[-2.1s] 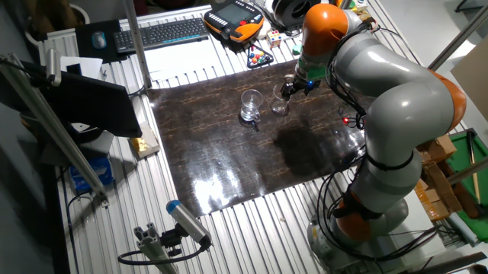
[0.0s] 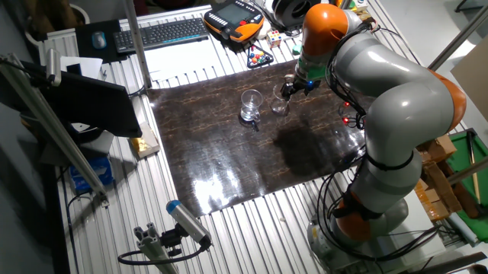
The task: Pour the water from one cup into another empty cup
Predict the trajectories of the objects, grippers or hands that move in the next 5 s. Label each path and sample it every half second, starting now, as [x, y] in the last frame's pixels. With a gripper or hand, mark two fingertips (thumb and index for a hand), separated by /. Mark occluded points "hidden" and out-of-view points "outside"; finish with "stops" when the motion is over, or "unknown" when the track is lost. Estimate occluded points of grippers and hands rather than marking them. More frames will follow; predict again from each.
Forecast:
clear glass mug with water: [251, 106] [251, 106] [251, 106] [251, 106] [251, 106] [251, 106] [251, 106] [251, 106] [250, 106] [243, 111] [230, 119]
human hand: outside outside outside outside outside outside outside [212, 36]/[216, 46] [243, 83]/[248, 90] [240, 93]/[243, 100] [227, 100]/[230, 108]
gripper: [285, 99]/[304, 94] [285, 99]/[304, 94] [285, 99]/[304, 94] [286, 98]/[302, 95] [289, 98]/[297, 98] [293, 98]/[293, 98] [293, 98]/[293, 98] [293, 97]/[293, 97] [292, 96]/[292, 96] stops

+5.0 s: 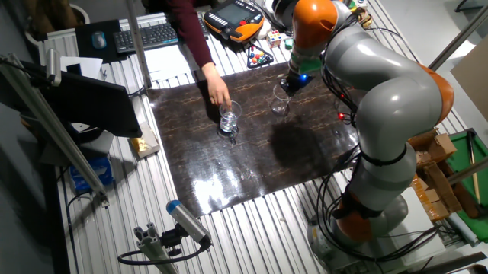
human hand: [227, 100]/[230, 108] [200, 63]/[205, 73] [152, 34]/[151, 42] [109, 24]/[101, 31] [107, 35]/[99, 39] [107, 39]/[100, 43] stops
gripper: [289, 94]/[289, 94] [288, 93]/[288, 93] [288, 94]/[288, 94] [286, 96]/[286, 96] [282, 97]/[282, 97] [279, 99]/[279, 99] [276, 101]/[276, 101] stops

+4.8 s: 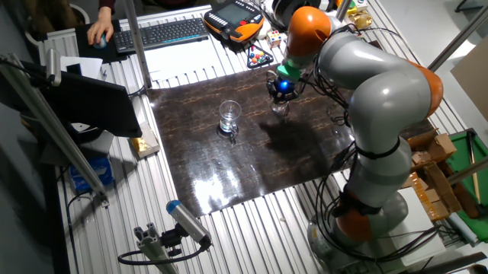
gripper: [274, 102]/[274, 102] [273, 102]/[275, 102] [274, 102]/[274, 102] [274, 103]/[274, 103] [272, 106]/[272, 106] [270, 108]/[270, 108] [270, 108]/[270, 108] [270, 108]/[270, 108] [269, 107]/[269, 107] stops

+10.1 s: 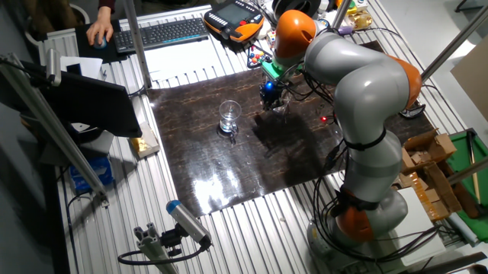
human hand: [108, 40]/[100, 44] [108, 40]/[99, 44] [108, 40]/[99, 44] [108, 40]/[98, 44] [108, 40]/[99, 44] [108, 39]/[100, 41] [112, 30]/[102, 31] outside outside outside outside
gripper: [264, 108]/[264, 108] [264, 108]/[264, 108] [264, 108]/[264, 108] [264, 108]/[264, 108] [263, 107]/[263, 107] [262, 107]/[262, 107] [262, 107]/[262, 107] [262, 107]/[262, 107] [262, 107]/[262, 107] [258, 107]/[258, 107] [254, 106]/[255, 108]

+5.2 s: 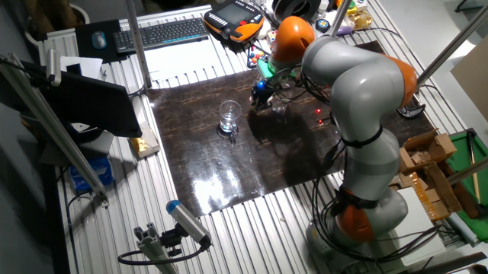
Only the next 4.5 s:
gripper: [252, 105]/[254, 109] [247, 102]/[251, 112] [242, 102]/[248, 114] [239, 104]/[246, 116] [236, 106]/[243, 118] [233, 108]/[241, 121] [232, 109]/[240, 122] [230, 109]/[239, 123] stops

